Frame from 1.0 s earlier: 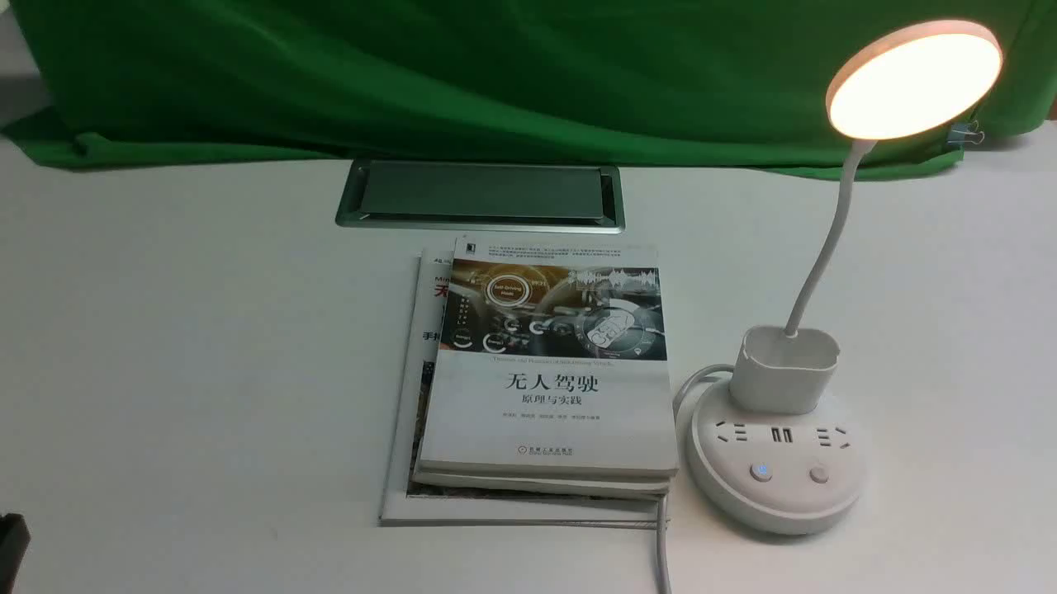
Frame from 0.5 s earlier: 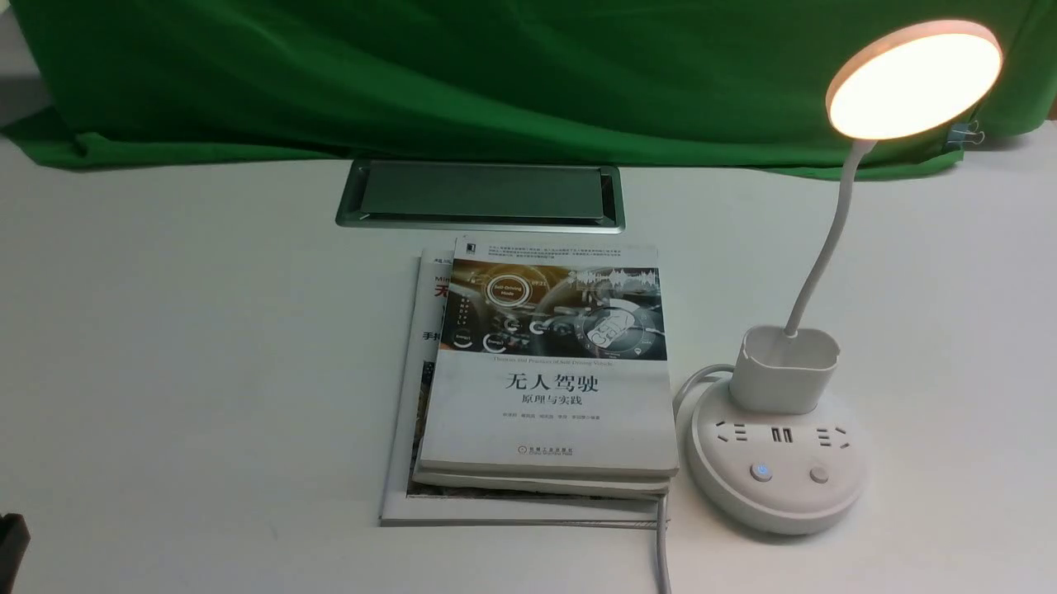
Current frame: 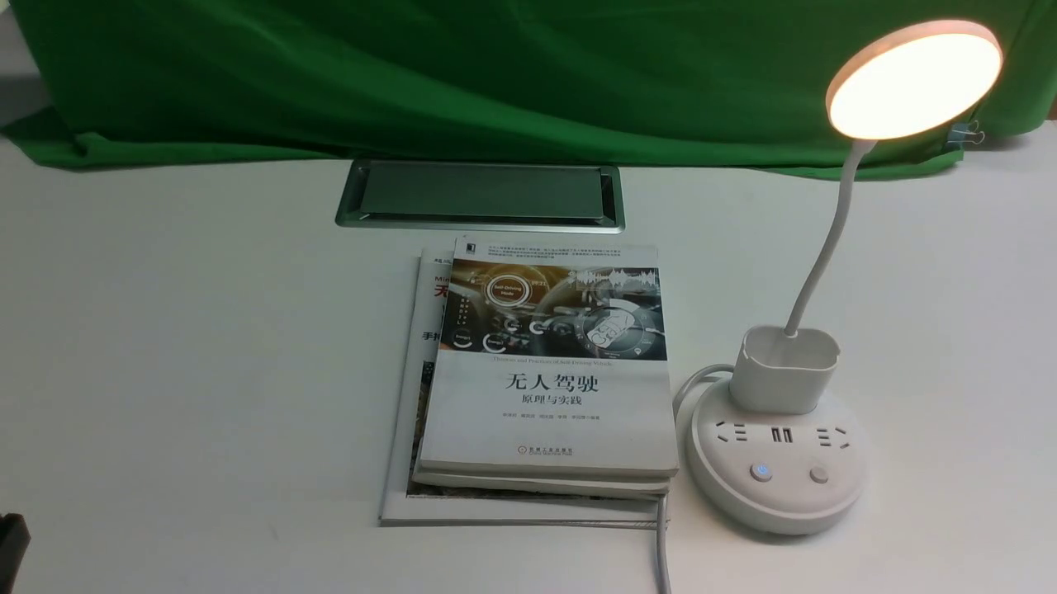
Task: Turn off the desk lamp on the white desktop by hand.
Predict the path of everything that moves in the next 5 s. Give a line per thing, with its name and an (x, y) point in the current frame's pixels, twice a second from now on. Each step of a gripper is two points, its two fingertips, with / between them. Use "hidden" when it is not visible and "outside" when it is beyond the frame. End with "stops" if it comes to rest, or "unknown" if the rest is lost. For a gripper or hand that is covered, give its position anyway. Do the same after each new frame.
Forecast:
robot's right gripper: outside outside outside (1046, 492)/(1055, 492) (845, 463)/(852, 462) (819, 462)/(825, 462) (811, 458)/(816, 457) (818, 440)/(824, 439) (818, 468)/(822, 468) (825, 444)/(830, 444) (817, 467)/(821, 466)

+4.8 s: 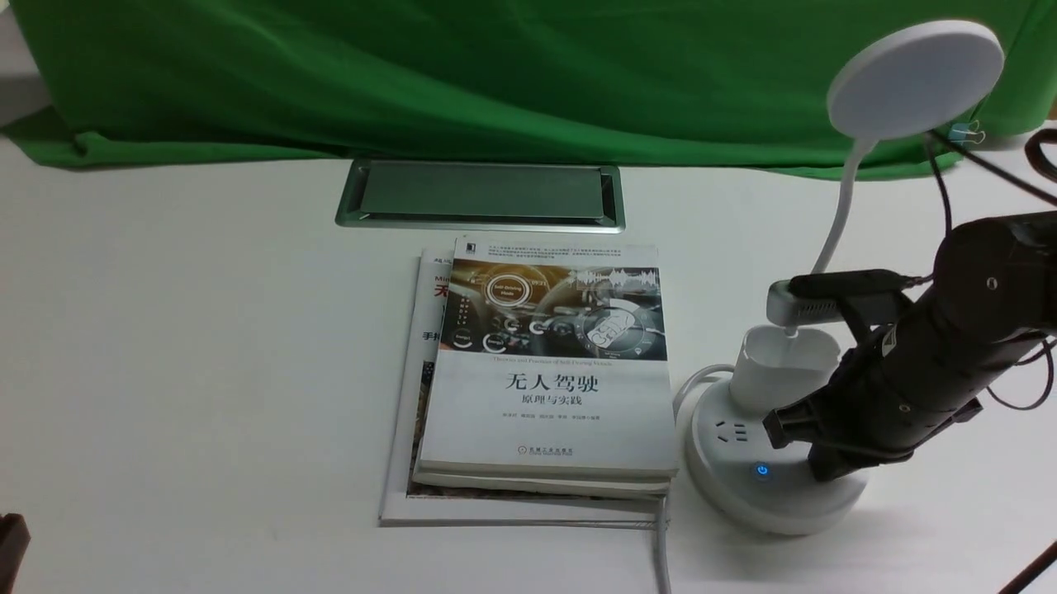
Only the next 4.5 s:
robot's right gripper: (818, 469)/(822, 469) (828, 435)/(832, 434) (858, 416)/(863, 414) (974, 451)/(980, 448) (1049, 427)/(1055, 425) outside outside stops

